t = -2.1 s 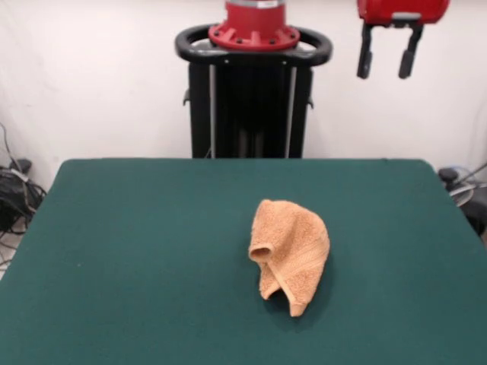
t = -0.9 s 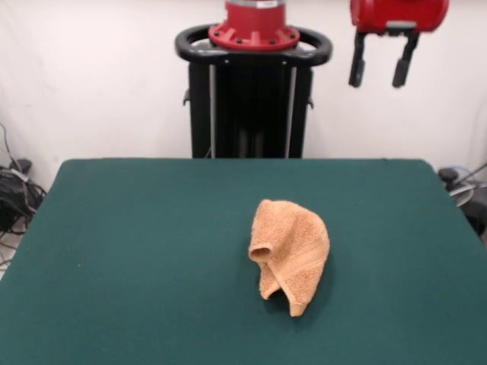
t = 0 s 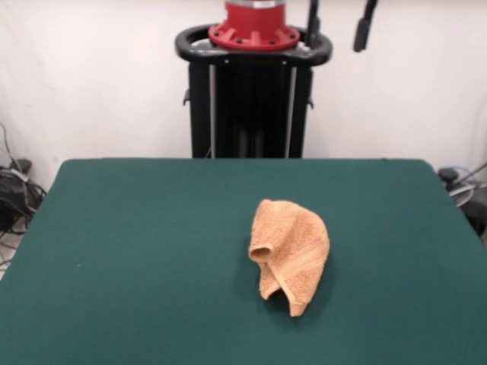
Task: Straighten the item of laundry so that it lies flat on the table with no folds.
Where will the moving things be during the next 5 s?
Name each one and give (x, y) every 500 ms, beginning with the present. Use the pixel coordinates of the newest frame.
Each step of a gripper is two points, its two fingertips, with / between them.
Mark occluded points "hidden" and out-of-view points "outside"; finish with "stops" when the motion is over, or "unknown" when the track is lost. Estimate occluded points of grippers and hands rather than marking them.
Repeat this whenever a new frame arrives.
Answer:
gripper: (354, 48)/(321, 47) (311, 64)/(276, 61) (312, 75)/(277, 73) (298, 95)/(263, 92) (223, 151)/(187, 147) (171, 225)/(136, 220) (178, 258)/(144, 253) (199, 266)/(165, 264) (233, 270)/(197, 270) (246, 270)/(210, 270) (257, 258)/(224, 259)

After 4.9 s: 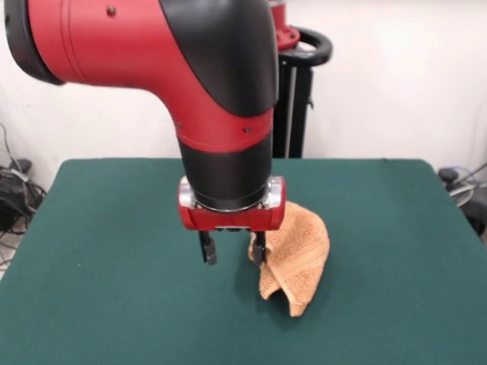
gripper: (253, 263)/(219, 264) (265, 224)/(234, 225) (257, 202)/(228, 203) (253, 208)/(222, 209) (273, 201)/(242, 203) (311, 182)/(278, 185) (332, 190)/(299, 194) (340, 231)/(310, 235) (327, 263)/(299, 267) (318, 273)/(290, 277) (322, 308)/(294, 311)

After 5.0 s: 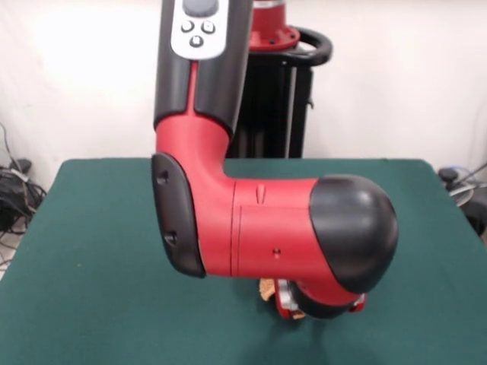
orange towel: (290, 253) (290, 253) (290, 253) (288, 252) hidden hidden (279, 236) (277, 234) (272, 239) stops
gripper: (322, 308)/(294, 312) (324, 324)/(296, 327) (324, 323)/(296, 326) (304, 313)/(277, 315) (287, 301)/(259, 302) (280, 298)/(253, 299) (283, 289)/(256, 290) (293, 231)/(265, 231) (294, 224)/(265, 224) stops

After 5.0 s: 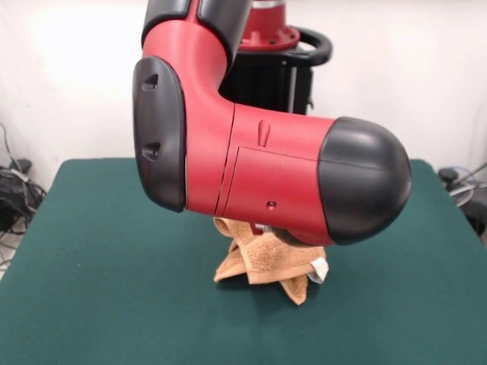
orange towel: (271, 242) (271, 242) (271, 242) (271, 242) (271, 242) (271, 242) (271, 242) (270, 239) (266, 232) (250, 227) (232, 230)
gripper: (292, 222)/(263, 222) (283, 257)/(254, 257) (260, 316)/(233, 317) (260, 314)/(233, 314) (260, 305)/(234, 304) (258, 288)/(233, 287) (254, 287)/(230, 285) (251, 283)/(226, 281) (238, 236)/(214, 233) (227, 162)/(202, 156) (214, 79)/(188, 68)

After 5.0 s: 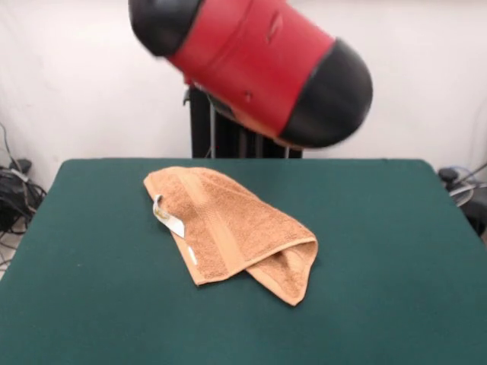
gripper: (214, 79)/(188, 68) (202, 46)/(176, 33) (168, 189)/(138, 184) (160, 260)/(126, 257) (219, 174)/(187, 174) (229, 149)/(195, 148) (239, 218)/(207, 219) (260, 266)/(233, 269) (249, 272)/(225, 275) (234, 270)/(210, 272) (224, 270)/(202, 272)

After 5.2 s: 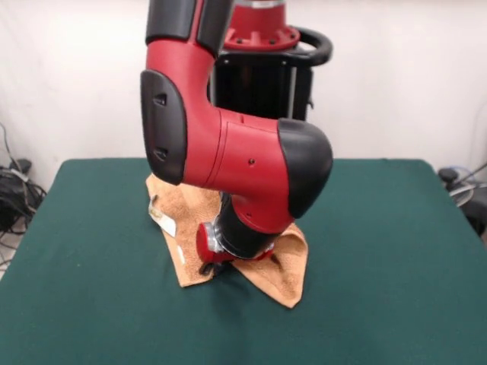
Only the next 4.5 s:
orange towel: (226, 231) (224, 231) (208, 235) (167, 244) (134, 249) (128, 251) stops
gripper: (214, 271)/(209, 271) (205, 273)/(205, 273) (178, 269)/(178, 269) (83, 251)/(83, 251) (39, 245)/(39, 245) (46, 243)/(17, 238) (36, 223)/(5, 214) (36, 223)/(3, 213) (69, 251)/(35, 243) (80, 262)/(47, 254)

